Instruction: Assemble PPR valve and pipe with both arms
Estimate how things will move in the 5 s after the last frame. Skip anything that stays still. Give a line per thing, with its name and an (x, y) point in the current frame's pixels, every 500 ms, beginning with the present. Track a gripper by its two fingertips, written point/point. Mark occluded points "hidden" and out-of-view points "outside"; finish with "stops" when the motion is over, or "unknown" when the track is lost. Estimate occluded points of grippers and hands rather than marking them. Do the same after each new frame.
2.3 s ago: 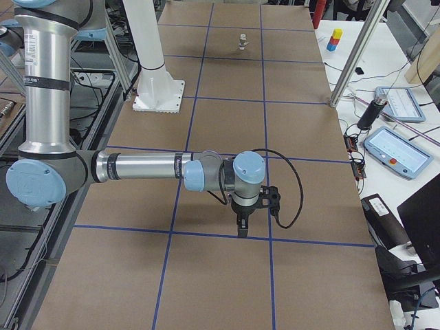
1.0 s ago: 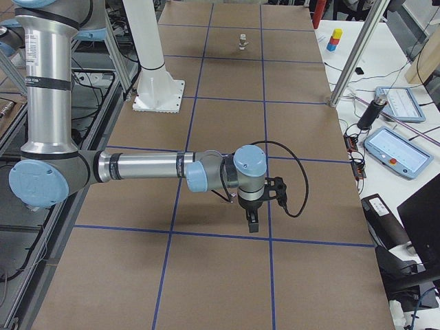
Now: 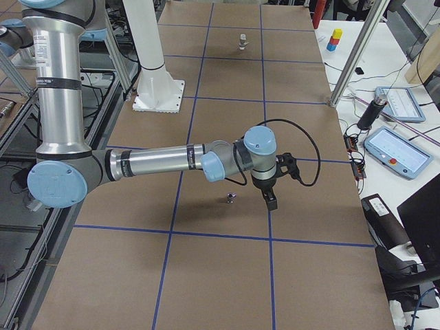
white PPR valve: (243, 42) (243, 42) (243, 42) (243, 42) (243, 42) (243, 42) (243, 42) (243, 42) (247, 45) (252, 48) (249, 63)
robot's left gripper: outside (256, 14)/(251, 18) (249, 31)/(245, 37) (245, 35)/(240, 42) (244, 36)/(239, 43) (244, 37)/(240, 43) (244, 38)/(241, 44) (244, 40)/(242, 43) (246, 40)/(243, 44) (253, 44)/(251, 48) (249, 65)/(248, 69)

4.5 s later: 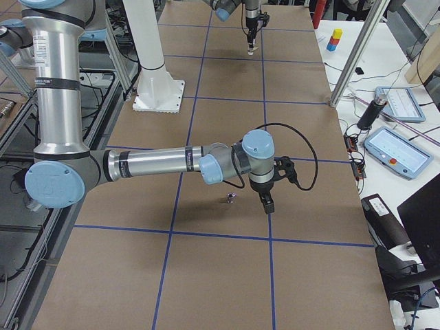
white PPR valve: (252, 47) (249, 63) (247, 78) (245, 90) (245, 92) stops
robot's left gripper: (253, 44)/(251, 48) (249, 64)/(248, 68) (249, 81)/(249, 86) (245, 88)/(246, 92) (244, 90)/(246, 95) (244, 90)/(246, 95) (244, 88)/(246, 95) (244, 71)/(244, 81) (247, 32)/(243, 40) outside outside
robot's right gripper: (260, 189)/(268, 210) (260, 189)/(268, 210) (259, 190)/(267, 211) (259, 190)/(267, 211) (259, 190)/(267, 211) (259, 190)/(267, 211) (259, 190)/(267, 211) (259, 190)/(267, 211) (257, 188)/(265, 210) (248, 174)/(253, 194) (234, 176)/(241, 194)

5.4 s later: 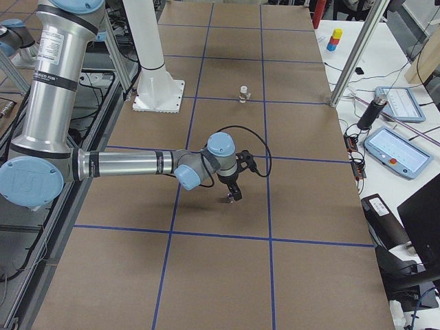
small metal pipe fitting: (231, 198) (231, 198) (231, 198) (231, 198) (232, 197) (233, 196) (236, 189) (246, 167) (252, 144) (251, 120) (251, 97)
robot's right gripper: (227, 181)/(236, 198) (227, 187)/(237, 203) (225, 189)/(234, 203) (225, 192)/(232, 202) (226, 194)/(231, 202) (228, 195)/(231, 199) (232, 189)/(235, 193) (242, 171)/(245, 175) (252, 137)/(254, 141) (256, 102)/(256, 106) (250, 82)/(249, 86)

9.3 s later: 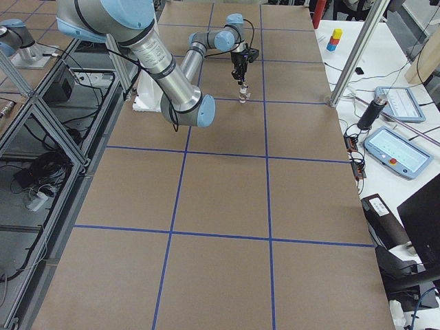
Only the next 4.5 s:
robot's right gripper: (242, 83)/(240, 85) (242, 82)/(240, 85) (243, 82)/(240, 86) (247, 76)/(241, 85) (264, 76)/(259, 86) (281, 102)/(282, 115) (279, 151)/(286, 168) (258, 189)/(264, 211) (247, 205)/(249, 229) (246, 206)/(247, 229)

